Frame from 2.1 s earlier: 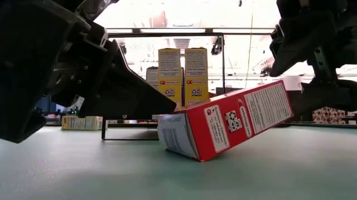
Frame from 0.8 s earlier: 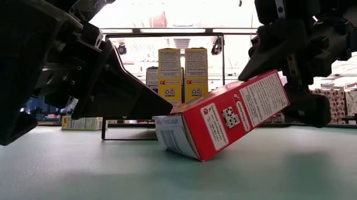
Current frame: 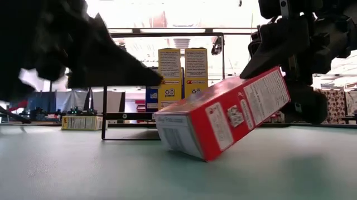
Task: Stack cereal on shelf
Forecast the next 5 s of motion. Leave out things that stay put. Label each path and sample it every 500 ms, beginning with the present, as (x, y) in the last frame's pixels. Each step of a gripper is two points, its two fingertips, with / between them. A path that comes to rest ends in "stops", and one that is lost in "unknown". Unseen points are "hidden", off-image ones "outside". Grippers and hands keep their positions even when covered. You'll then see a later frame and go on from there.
red Froot Loops cereal box: (224, 114) (241, 102) (180, 4) (158, 0) (153, 22) (156, 47) (159, 71) (160, 82) (161, 88) hidden hidden
robot's left gripper: (160, 82)/(160, 82) (148, 12)/(148, 12) outside outside outside outside outside outside outside stops
robot's right gripper: (243, 82)/(250, 106) (242, 56)/(247, 82) outside/(216, 15) outside (157, 3)/(165, 14) (147, 28)/(155, 33) (153, 57)/(162, 60) (157, 60)/(166, 62) (154, 74)/(163, 75) (155, 79)/(164, 80) (151, 82)/(165, 84)

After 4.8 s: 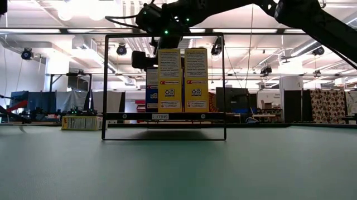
robot's left gripper: outside outside outside (120, 9)/(120, 9) (130, 52)/(130, 52) (135, 71)/(135, 71) (137, 77)/(137, 77) (141, 81)/(141, 81) (149, 92)/(149, 92) (152, 97)/(152, 97) (146, 104)/(146, 104)
robot's right gripper: (152, 82)/(164, 84) (150, 78)/(166, 79) (166, 64)/(180, 63) (180, 50)/(188, 47) (188, 48)/(193, 45) (194, 52)/(196, 51) (211, 35)/(212, 38) (220, 33)/(220, 33) (220, 32)/(220, 32) (220, 35)/(220, 35) (220, 35)/(220, 35)

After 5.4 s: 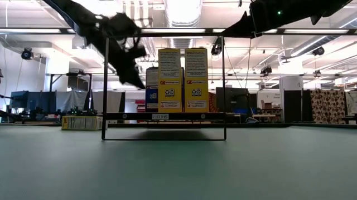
robot's left gripper: (144, 90)/(144, 90) (161, 65)/(161, 65) (164, 74)/(164, 74) (160, 78)/(160, 78) (158, 79)/(158, 79) (158, 76)/(158, 76) (155, 69)/(155, 69) (145, 75)/(145, 75) (149, 82)/(149, 82) (153, 84)/(153, 84) (156, 80)/(156, 80)

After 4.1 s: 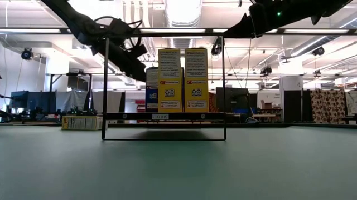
robot's left gripper: (150, 82)/(150, 82) (155, 82)/(155, 82) (156, 80)/(156, 80) (152, 81)/(152, 81) (158, 82)/(158, 82) (154, 79)/(154, 79) (143, 84)/(143, 84) (145, 91)/(145, 91) (153, 91)/(153, 91) (153, 92)/(153, 92) (156, 90)/(156, 90)

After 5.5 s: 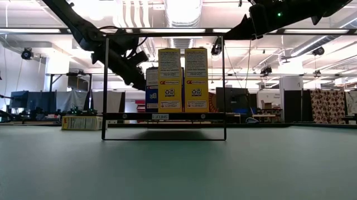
robot's left gripper: (154, 92)/(154, 92) (154, 92)/(154, 92) (154, 93)/(154, 93) (153, 94)/(153, 94) (155, 91)/(155, 91) (153, 92)/(153, 92) (145, 85)/(145, 85) (111, 106)/(111, 106) (101, 115)/(101, 115) (97, 112)/(97, 112) (96, 115)/(96, 115)

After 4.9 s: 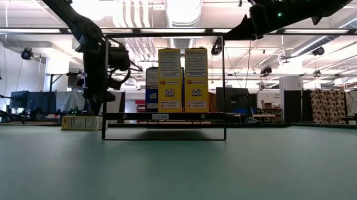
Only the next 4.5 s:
yellow cereal box: (83, 123) (87, 123) (83, 124) (78, 124) (73, 124) (62, 125) (59, 126) (61, 126) (53, 127) (40, 128)
robot's left gripper: (96, 115)/(96, 115) (98, 118)/(98, 118) (93, 111)/(93, 111) (97, 107)/(97, 107) (102, 117)/(102, 117) (94, 120)/(94, 120) (62, 112)/(62, 112) (63, 102)/(63, 102) (52, 117)/(52, 117) (45, 105)/(45, 105)
robot's right gripper: (221, 38)/(221, 38) (221, 38)/(221, 38) (221, 38)/(221, 38) (223, 38)/(223, 38) (228, 44)/(228, 44) (236, 38)/(236, 38) (236, 32)/(236, 32) (234, 27)/(234, 27) stops

